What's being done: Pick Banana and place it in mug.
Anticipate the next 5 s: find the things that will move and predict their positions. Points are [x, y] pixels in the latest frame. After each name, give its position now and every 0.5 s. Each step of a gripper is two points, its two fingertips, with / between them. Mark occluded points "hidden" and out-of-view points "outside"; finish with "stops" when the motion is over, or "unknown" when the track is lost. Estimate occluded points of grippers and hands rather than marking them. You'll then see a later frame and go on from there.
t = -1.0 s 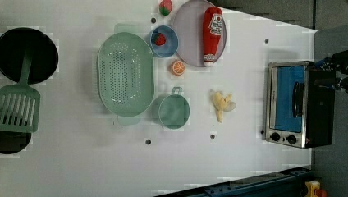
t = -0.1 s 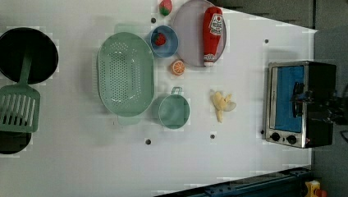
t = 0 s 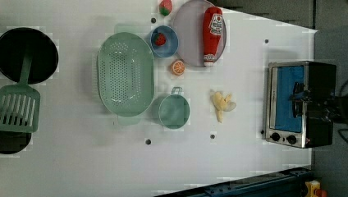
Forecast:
peeled plush banana: [222, 104] [222, 104] [222, 104] [222, 103] [222, 102] [242, 97] [266, 95] [245, 106] [223, 115] [196, 113] [174, 112]
robot gripper: [289, 97]/[300, 102] [253, 95]/[270, 101] [229, 97]/[238, 98] [226, 100]/[233, 101] [222, 103]/[229, 104] [239, 101]/[247, 103] [263, 100]/[274, 103] [241, 111]/[251, 113] [218, 120]/[227, 121] [193, 117]/[201, 119] [175, 112]/[186, 115]

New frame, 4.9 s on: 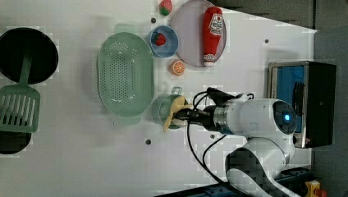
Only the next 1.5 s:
peeled plush banana: [176, 112] [169, 110] stops
robot gripper: [173, 115]/[182, 118] [184, 102]/[202, 107] [257, 88]/[271, 104] [310, 78]/[320, 102]

